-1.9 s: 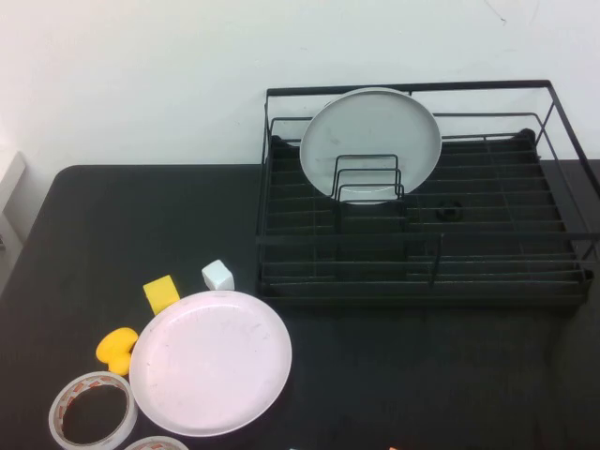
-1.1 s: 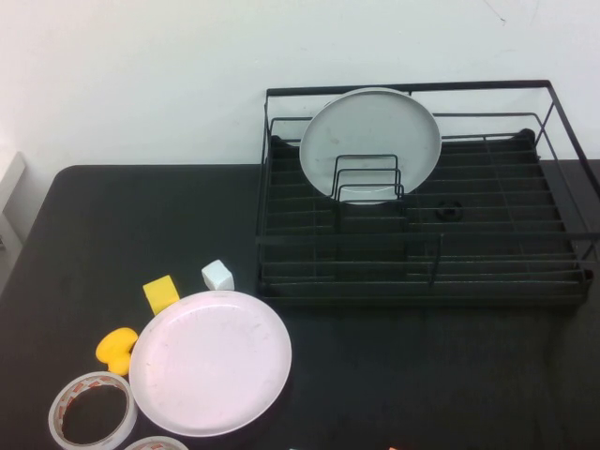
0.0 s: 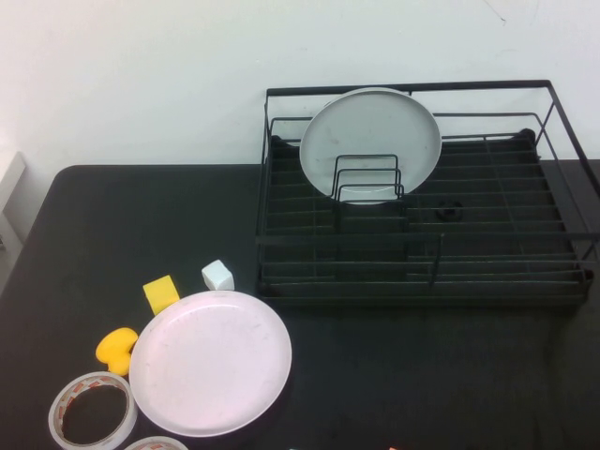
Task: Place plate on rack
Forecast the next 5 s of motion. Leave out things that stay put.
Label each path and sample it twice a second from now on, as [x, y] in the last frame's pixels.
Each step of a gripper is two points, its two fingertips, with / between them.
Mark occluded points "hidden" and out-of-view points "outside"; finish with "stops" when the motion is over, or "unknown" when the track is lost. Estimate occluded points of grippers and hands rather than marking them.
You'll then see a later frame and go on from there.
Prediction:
robot's left gripper: outside [11, 393]/[11, 393] [63, 362]/[68, 363] [120, 395]/[165, 398] [139, 411]/[181, 407] [127, 410]/[166, 406] [130, 382]/[167, 381] [110, 358]/[146, 355] [128, 360]/[162, 359] [133, 354]/[166, 354] [139, 357]/[166, 357]

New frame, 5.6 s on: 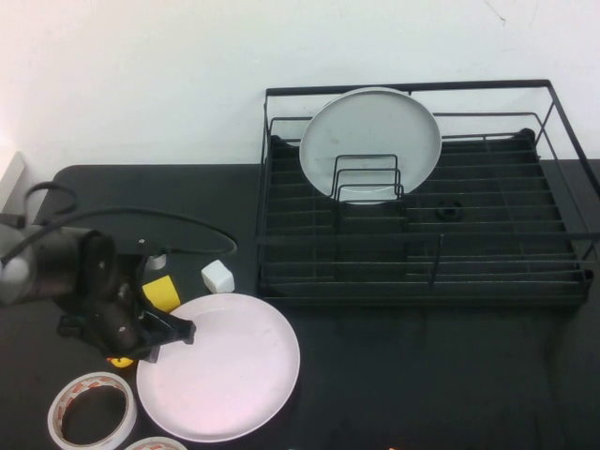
pink plate: [218, 368] [225, 368] [239, 358] [252, 316] [304, 288] [353, 248] [362, 243] [377, 257] [385, 266] [396, 245] [412, 176]
robot's left gripper: [150, 357]/[153, 357] [157, 343]/[158, 343] [172, 327]/[172, 327] [156, 258]/[156, 258] [210, 231]/[210, 231] [256, 196]/[256, 196] [264, 204]/[264, 204] [292, 210]/[292, 210] [296, 213]/[296, 213] [292, 205]/[293, 205] [274, 185]/[305, 203]
robot's right gripper: outside outside outside outside outside outside outside [548, 205]/[573, 197] [454, 223]/[466, 211] [442, 279]/[449, 273] [443, 233]/[448, 226]

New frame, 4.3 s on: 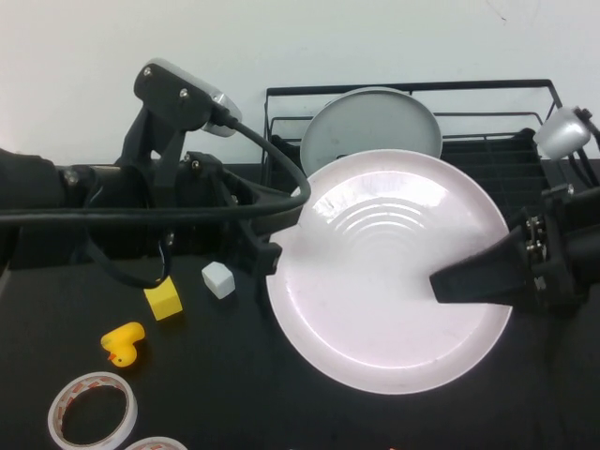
pink plate: [390, 272] [406, 204] [421, 135] [428, 80] [407, 75] [393, 94] [381, 102] [380, 109] [378, 136] [379, 171] [379, 171]
robot's left gripper: [294, 211]/[295, 211] [288, 199]/[295, 203] [246, 155]/[283, 175] [182, 283]/[182, 283] [165, 383]/[166, 384] [164, 398]/[164, 398] [164, 395]/[164, 396] [164, 395]/[164, 396] [164, 405]/[164, 405] [163, 406]/[163, 406] [163, 400]/[163, 400]
robot's right gripper: [434, 284]/[446, 268] [442, 260]/[447, 255] [460, 171]/[465, 160] [487, 47]/[494, 33] [455, 66]/[458, 56] [432, 92]/[436, 85] [418, 96]/[421, 88] [420, 99]/[423, 90] [420, 98]/[429, 77] [442, 41]/[444, 40] [415, 134]/[415, 134]

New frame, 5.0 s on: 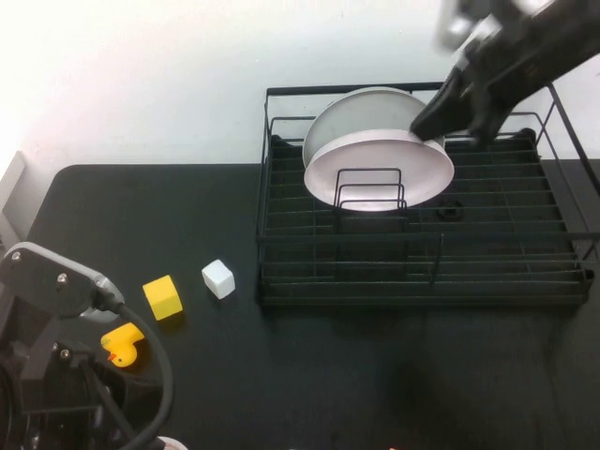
robot's left gripper: [163, 400]/[163, 400] [160, 408]/[160, 409] [153, 406]/[153, 406] [127, 433]/[127, 433] outside outside stops
robot's right gripper: [415, 134]/[415, 134] [383, 143]/[383, 143] [392, 134]/[392, 134] [418, 66]/[418, 66] [474, 46]/[474, 45] outside outside outside outside outside outside

